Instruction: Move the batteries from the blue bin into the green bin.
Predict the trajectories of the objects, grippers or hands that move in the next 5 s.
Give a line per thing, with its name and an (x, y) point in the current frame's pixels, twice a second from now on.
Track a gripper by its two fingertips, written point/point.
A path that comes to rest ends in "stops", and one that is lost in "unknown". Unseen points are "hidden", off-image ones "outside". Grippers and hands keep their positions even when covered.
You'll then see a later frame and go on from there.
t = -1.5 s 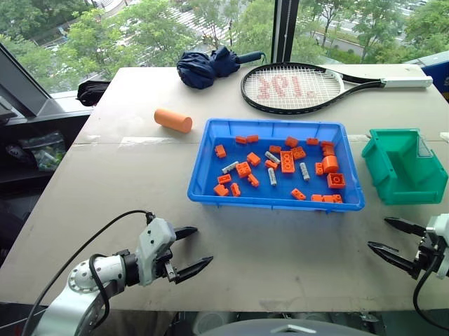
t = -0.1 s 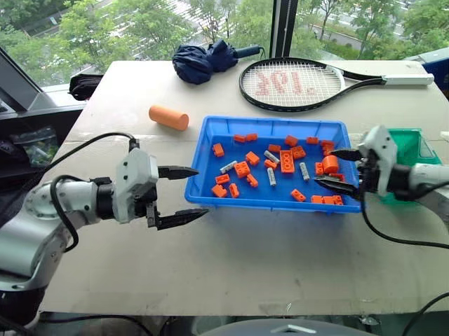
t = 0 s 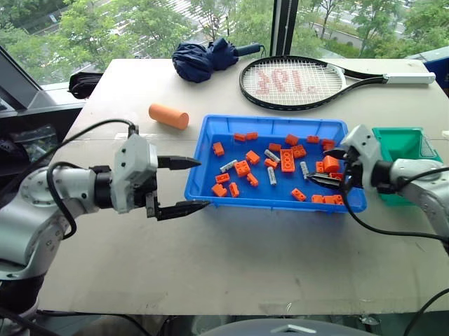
gray battery: (304, 171) (330, 155) (355, 138) hidden hidden hidden hidden (403, 175) hidden (410, 179) (404, 176)
gray battery: (272, 176) (271, 176) (269, 175) (268, 174) (266, 173) (267, 174) (263, 175) (260, 176) (272, 163) (374, 135) (393, 164)
gray battery: (272, 158) (270, 155) (268, 153) (265, 153) (262, 153) hidden hidden hidden (263, 153) (267, 153) (263, 153)
left gripper: (201, 164)/(211, 202) (220, 150)/(229, 191) (240, 136)/(248, 181) (235, 135)/(244, 176) (205, 146)/(217, 180) (192, 152)/(203, 185) (191, 153)/(203, 185) (190, 153)/(203, 186) (199, 147)/(211, 182) (263, 131)/(269, 176) (282, 125)/(290, 169)
right gripper: (323, 153)/(306, 176) (342, 146)/(330, 162) (361, 140)/(355, 148) (363, 137)/(353, 149) (320, 133)/(301, 153) (286, 148)/(269, 170) (275, 158)/(261, 178) (265, 167)/(253, 185) (277, 160)/(270, 170) (379, 136)/(373, 144) (410, 134)/(392, 149)

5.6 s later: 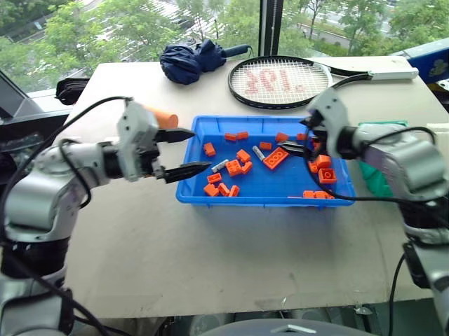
gray battery: (259, 153) (256, 153) (256, 153) (256, 152) (285, 144) (331, 132) (388, 129) hidden (395, 168) (392, 167) (389, 165)
left gripper: (196, 134)/(212, 164) (173, 139)/(194, 169) (177, 139)/(197, 169) (178, 137)/(197, 169) (197, 131)/(214, 163) (228, 119)/(243, 154) (247, 112)/(260, 148) (201, 129)/(216, 161) (154, 143)/(173, 171) (138, 145)/(160, 173) (151, 142)/(172, 172)
right gripper: (300, 122)/(277, 144) (262, 141)/(246, 154) (261, 148)/(252, 157) (259, 150)/(252, 158) (287, 143)/(280, 151) (334, 132)/(327, 139) (378, 130)/(370, 138) (315, 124)/(300, 140) (248, 131)/(232, 150) (218, 157)/(208, 170) (228, 162)/(226, 169)

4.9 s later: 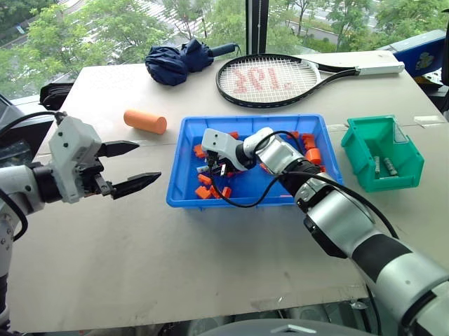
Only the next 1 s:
gray battery: (390, 167) (394, 169) (398, 172)
gray battery: (388, 165) (392, 167) (396, 169)
gray battery: (206, 168) (289, 153) (373, 139)
left gripper: (140, 145)/(161, 174) (197, 131)/(213, 164) (255, 118)/(265, 154)
right gripper: (212, 165)/(210, 171) (294, 153)/(290, 159) (376, 141)/(370, 147)

